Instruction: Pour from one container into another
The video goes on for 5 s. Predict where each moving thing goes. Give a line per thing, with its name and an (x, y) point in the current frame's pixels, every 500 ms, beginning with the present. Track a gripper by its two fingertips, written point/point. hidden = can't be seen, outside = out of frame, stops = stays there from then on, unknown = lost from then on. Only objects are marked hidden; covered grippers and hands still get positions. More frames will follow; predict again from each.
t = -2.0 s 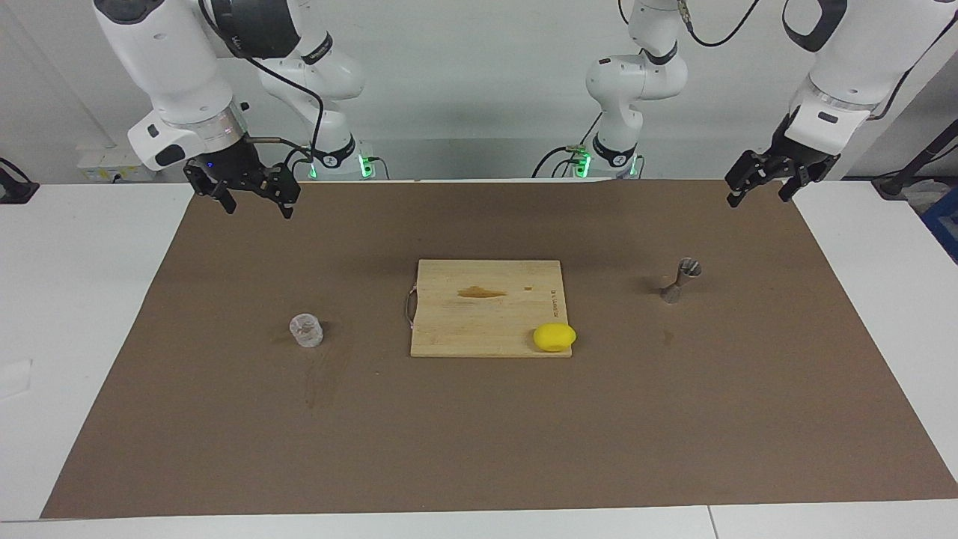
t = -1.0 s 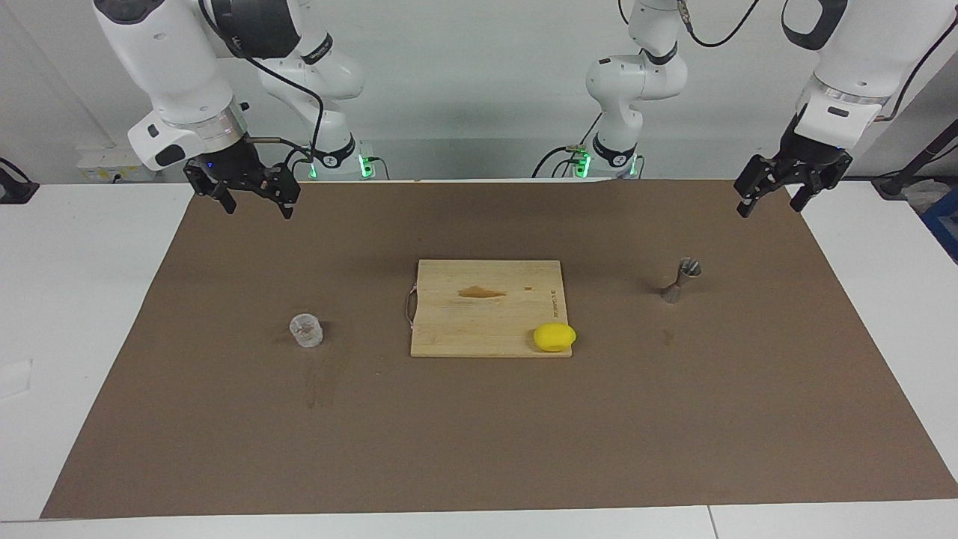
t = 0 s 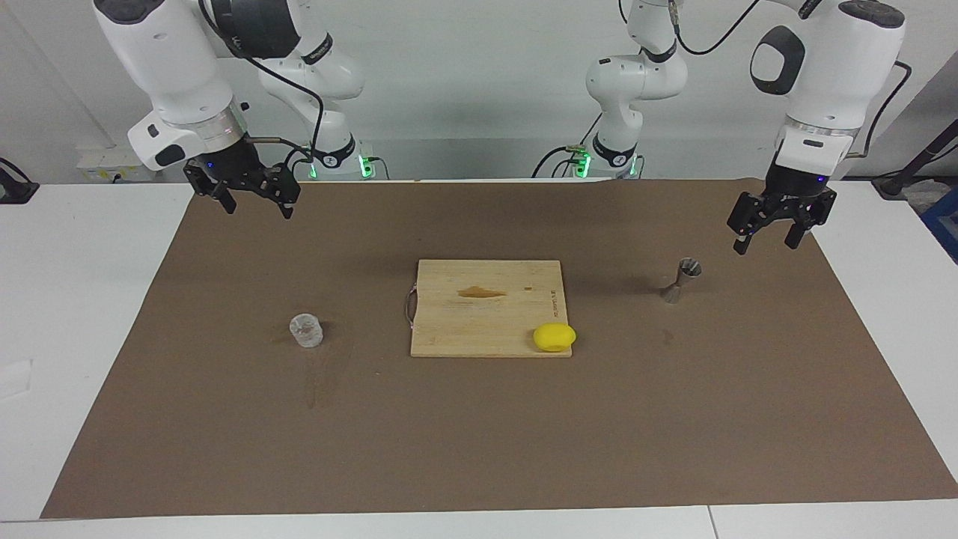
robot's left gripper: (744, 251)/(791, 245) (731, 263)/(778, 258) (705, 287)/(754, 287) (703, 285)/(754, 288) (691, 269)/(740, 278) (706, 253)/(748, 278) (704, 242)/(736, 277) (699, 238)/(718, 279) (697, 245)/(717, 281) (686, 254)/(705, 289) (681, 252)/(698, 287)

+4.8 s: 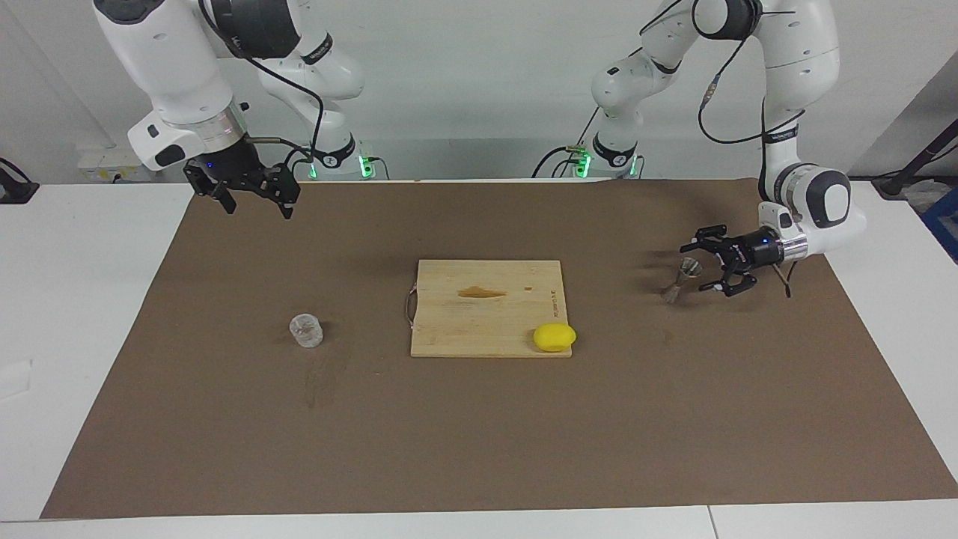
metal jigger: (681, 280) (681, 280) (680, 282) (662, 282) (614, 274) (559, 269) (516, 275) (493, 282) stops
robot's left gripper: (683, 253)/(701, 288) (679, 253)/(696, 286) (679, 261)/(689, 280) (671, 259)/(680, 279) (618, 248)/(622, 270) (563, 247)/(567, 269) (497, 254)/(503, 276) (491, 264)/(499, 285) (488, 269)/(496, 289) (486, 268)/(497, 295) (502, 266)/(519, 302)

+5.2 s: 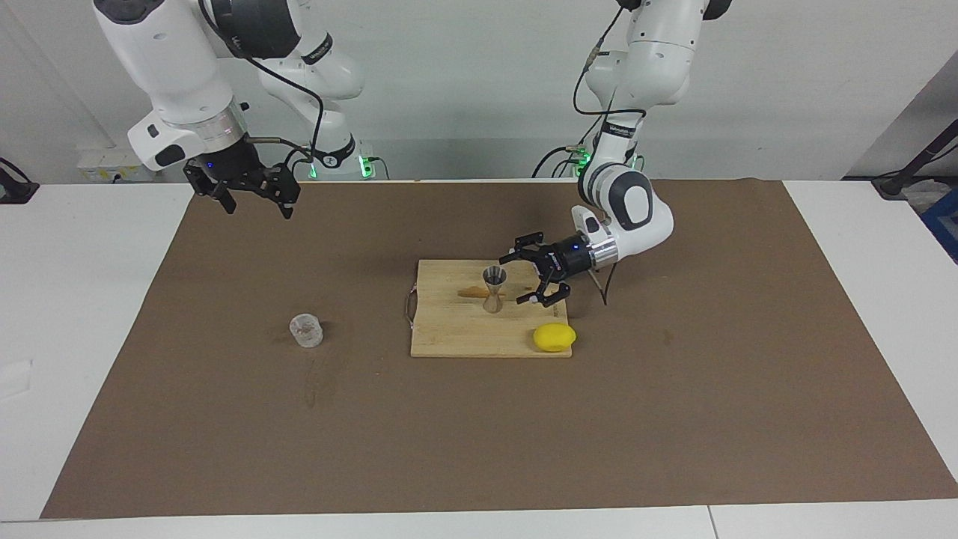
robot's left gripper: (522, 266)/(538, 303) (586, 260)/(600, 295) (671, 247)/(683, 280) (729, 252)/(738, 286) (780, 244)/(792, 279) (789, 228)/(807, 267) (798, 210)/(830, 250) (770, 211)/(813, 248) (781, 204)/(831, 231) (764, 199)/(814, 212) (770, 194)/(819, 194)
robot's right gripper: (234, 209)/(287, 214) (234, 209)/(287, 214) (217, 210)/(269, 216) (217, 206)/(265, 217) (256, 234)/(280, 259) (276, 285)/(285, 318) (281, 297)/(281, 333) (292, 311)/(288, 348) (300, 312)/(296, 349) (308, 312)/(306, 346) (315, 324)/(311, 344)

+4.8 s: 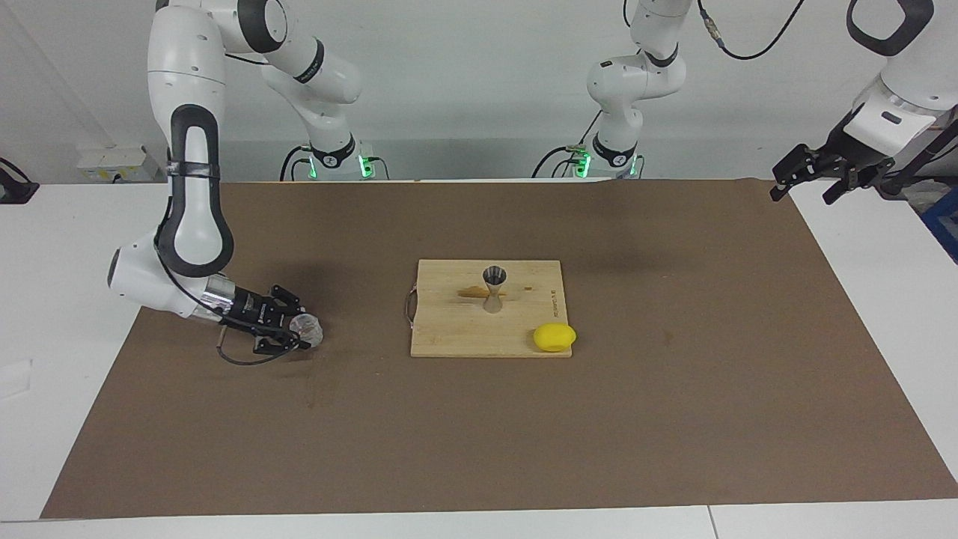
small clear glass: (305, 329) (334, 319) (365, 309) (415, 292) (456, 279) (467, 278) stops
robot's left gripper: (777, 197)/(826, 199) (768, 195)/(817, 195) (771, 197)/(820, 194) (768, 191)/(814, 185) (769, 182)/(816, 176) (736, 190)/(785, 187) stops
robot's right gripper: (313, 321)/(309, 346) (329, 318)/(325, 339) (384, 298)/(386, 319) (424, 286)/(430, 306) (458, 275)/(464, 294) (462, 272)/(471, 289) (469, 268)/(481, 284) stops

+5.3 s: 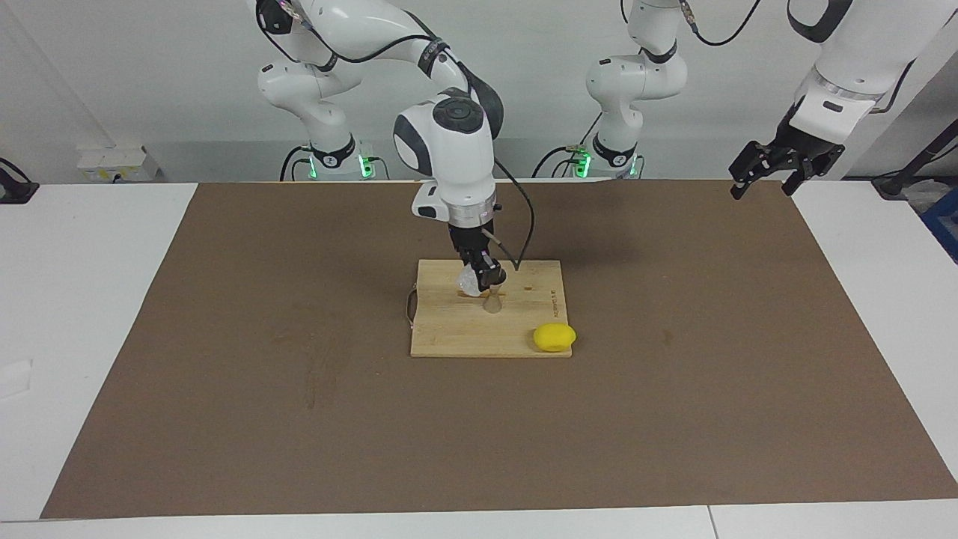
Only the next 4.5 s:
small clear glass: (472, 279) (442, 293) (365, 322) (335, 331) (328, 335) stops
robot's right gripper: (470, 274)/(482, 289) (442, 292)/(447, 311) (369, 317)/(367, 338) (342, 327)/(339, 348) (333, 323)/(326, 355) (314, 308)/(316, 342) (294, 296)/(323, 316) (267, 267)/(311, 275) (235, 222)/(288, 226) (236, 213)/(289, 217)

